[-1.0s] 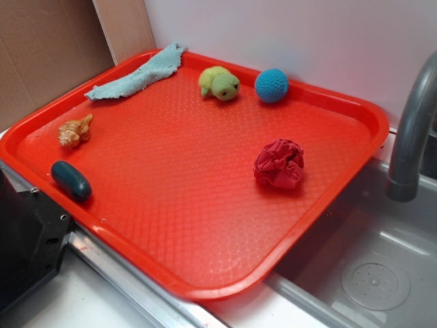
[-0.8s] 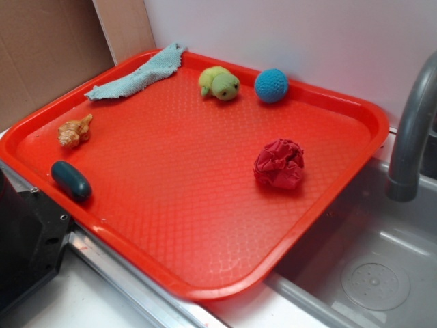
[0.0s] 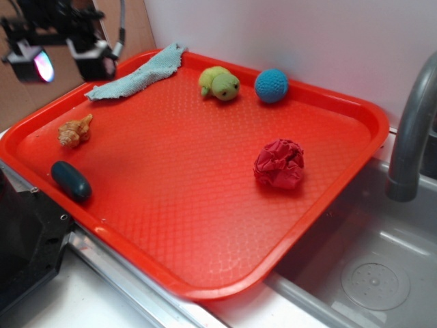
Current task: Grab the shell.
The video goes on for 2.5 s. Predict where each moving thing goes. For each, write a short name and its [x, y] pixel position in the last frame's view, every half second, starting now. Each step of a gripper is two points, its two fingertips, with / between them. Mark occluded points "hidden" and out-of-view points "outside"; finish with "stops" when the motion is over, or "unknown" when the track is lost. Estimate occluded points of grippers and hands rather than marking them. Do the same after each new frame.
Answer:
orange-brown conch shell: [74, 131] [72, 129] [72, 127] [84, 101] [97, 74] [109, 48]
robot's right gripper: [48, 87]/[98, 84] [46, 143]/[96, 142] [46, 140]/[93, 144] [41, 142]/[82, 145] [57, 140]/[84, 143] [79, 80]/[103, 89]

